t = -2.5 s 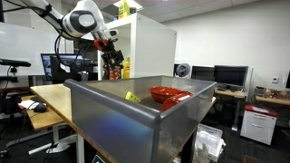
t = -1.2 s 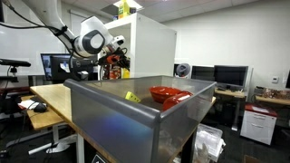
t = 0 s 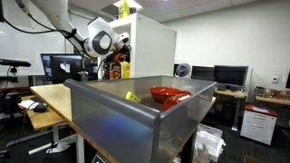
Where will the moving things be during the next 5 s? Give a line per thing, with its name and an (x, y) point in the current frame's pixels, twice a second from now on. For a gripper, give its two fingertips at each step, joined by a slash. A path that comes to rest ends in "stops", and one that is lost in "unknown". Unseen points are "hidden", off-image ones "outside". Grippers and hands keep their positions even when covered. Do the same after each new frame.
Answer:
gripper: (137, 65)/(137, 65) (139, 64)/(139, 64) (142, 65)/(142, 65) (143, 66)/(142, 66) (141, 66)/(141, 66) (139, 66)/(139, 66) (138, 66)/(138, 66) (136, 66)/(136, 66) (135, 67)/(135, 67) (129, 69)/(129, 69) (125, 68)/(125, 68)

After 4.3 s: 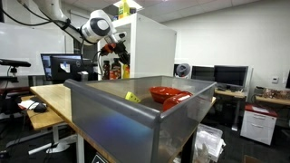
clear container with red lid: (133, 72) (129, 74) (128, 75) (129, 76) (128, 76) (128, 76) stops
gripper: (132, 68)/(132, 68) (127, 68)/(127, 68) (122, 70)/(122, 70) (124, 69)/(121, 70) (129, 68)/(122, 68) (135, 70)/(127, 70) (136, 74)/(128, 74) (134, 76)/(127, 76) (135, 76)/(131, 76) (135, 75)/(134, 75) (133, 76)/(133, 76)

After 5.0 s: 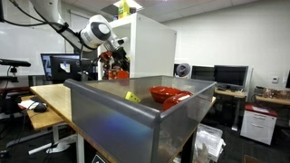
clear container with red lid: (126, 76) (124, 76) (122, 77) (118, 79) (115, 81) (111, 83) (106, 84) (99, 85) stops
gripper: (133, 76)/(133, 76) (130, 76)/(130, 76) (127, 76)/(127, 76) (125, 77)/(125, 77) (118, 81)/(118, 81) (112, 83)/(112, 83) (107, 84)/(107, 84) (101, 85)/(101, 85) (107, 75)/(104, 76) (111, 73)/(104, 74) (116, 79)/(107, 81)

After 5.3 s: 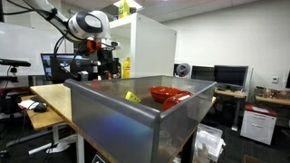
clear container with red lid: (99, 85) (100, 85) (100, 86) (98, 85) (97, 85) (91, 80) (83, 78) (75, 79) (72, 81) (74, 81) (84, 82)
gripper: (114, 83)/(105, 84) (111, 86)/(102, 87) (107, 87)/(98, 88) (105, 88)/(96, 88) (102, 88)/(93, 89) (94, 78)/(83, 79) (88, 75)/(76, 75) (81, 76)/(68, 76) (79, 78)/(65, 79) (82, 79)/(66, 80) (96, 80)/(79, 82)

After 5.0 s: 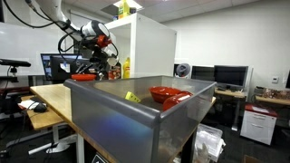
gripper: (96, 80)/(79, 82) (105, 80)/(89, 82) (107, 79)/(92, 81) (109, 78)/(95, 79) (106, 71)/(92, 73) (105, 70)/(91, 72) (100, 68)/(86, 70) (96, 70)/(81, 72) (91, 70)/(76, 72) (84, 73)/(70, 74) (76, 76)/(67, 77)

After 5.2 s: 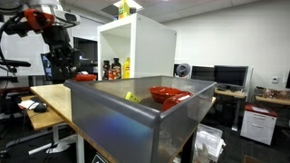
clear container with red lid: (84, 82) (85, 82) (86, 82) (86, 82) (85, 82) (85, 82) (86, 83) (87, 83) (87, 83) (89, 83) (92, 82)
gripper: (74, 77)/(68, 78) (74, 78)/(74, 78) (75, 78)/(75, 78) (75, 78)/(75, 78) (73, 78)/(73, 78) (69, 79)/(69, 79) (71, 73)/(71, 73) (66, 79)/(65, 79) (68, 94)/(67, 94) (83, 99)/(82, 99) (90, 99)/(90, 99)

